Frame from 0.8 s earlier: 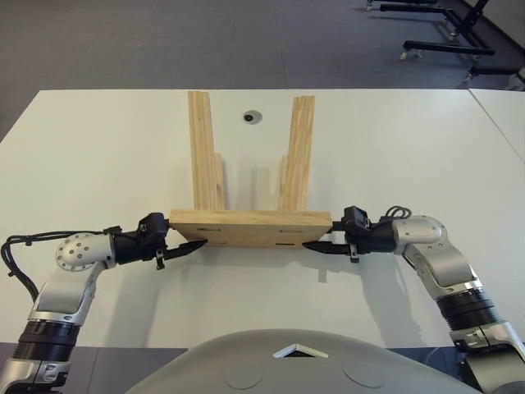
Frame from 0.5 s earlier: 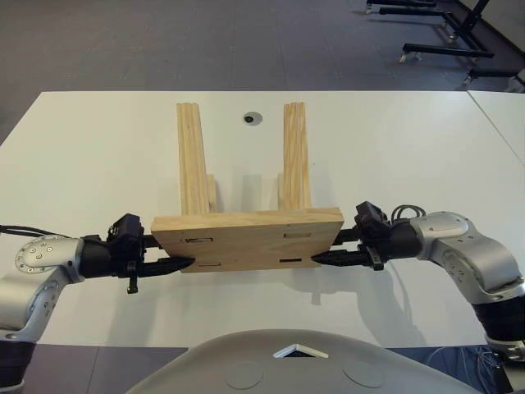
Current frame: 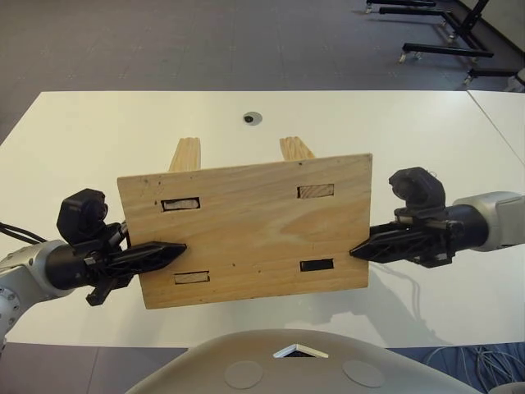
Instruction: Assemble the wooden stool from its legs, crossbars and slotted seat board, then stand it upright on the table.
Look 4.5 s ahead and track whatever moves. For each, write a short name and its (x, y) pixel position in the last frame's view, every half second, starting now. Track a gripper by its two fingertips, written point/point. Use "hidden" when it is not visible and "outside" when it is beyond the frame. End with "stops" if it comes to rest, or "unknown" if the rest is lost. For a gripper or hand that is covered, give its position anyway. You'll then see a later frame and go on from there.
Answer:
wooden stool: (247, 222) (230, 162) (253, 179) (252, 176) (250, 174) (247, 170) (237, 143) (224, 110) stops
left gripper: (187, 246)/(174, 231) (152, 146)/(153, 162) (158, 149)/(163, 168) (152, 169)/(160, 172) (145, 188)/(157, 176) (166, 212)/(175, 188) (207, 215)/(205, 189) (225, 165)/(204, 135) (195, 77)/(130, 62) (195, 57)/(119, 45)
right gripper: (349, 253)/(343, 239) (320, 190)/(317, 199) (356, 196)/(349, 205) (344, 230)/(330, 226) (333, 263)/(311, 247) (310, 275)/(290, 253) (269, 223)/(266, 206) (272, 160)/(274, 139) (329, 73)/(371, 64) (326, 55)/(391, 45)

